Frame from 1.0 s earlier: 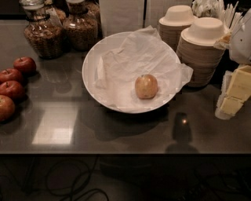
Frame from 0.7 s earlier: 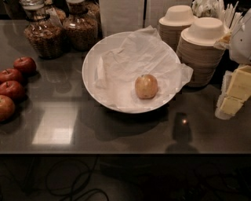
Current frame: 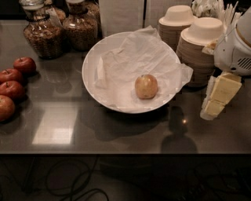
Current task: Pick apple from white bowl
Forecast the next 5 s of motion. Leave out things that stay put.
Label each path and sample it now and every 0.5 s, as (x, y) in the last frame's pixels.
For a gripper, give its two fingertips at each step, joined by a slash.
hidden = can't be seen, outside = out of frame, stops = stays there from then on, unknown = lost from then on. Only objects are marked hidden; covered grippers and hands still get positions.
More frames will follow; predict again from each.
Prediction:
robot gripper: (206, 117)/(204, 51) (198, 116)/(199, 54) (195, 113)/(196, 50) (187, 110)/(188, 48) (173, 109)/(174, 49) (159, 107)/(160, 51) (148, 101)/(149, 56) (146, 99)/(148, 56) (147, 99)/(149, 59) (146, 100)/(148, 62) (145, 100)/(146, 65)

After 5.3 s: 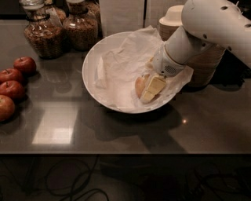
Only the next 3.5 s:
yellow-red apple: (146, 86) (145, 84) (144, 82) (145, 82) (145, 81) (146, 78) (147, 72) (148, 66)
robot gripper: (144, 101)/(146, 67) (144, 98)/(144, 71) (144, 95)/(142, 74) (144, 94)/(142, 73) (144, 93)/(143, 73) (145, 91)/(144, 70) (147, 85)/(146, 63) (150, 79)/(147, 57)

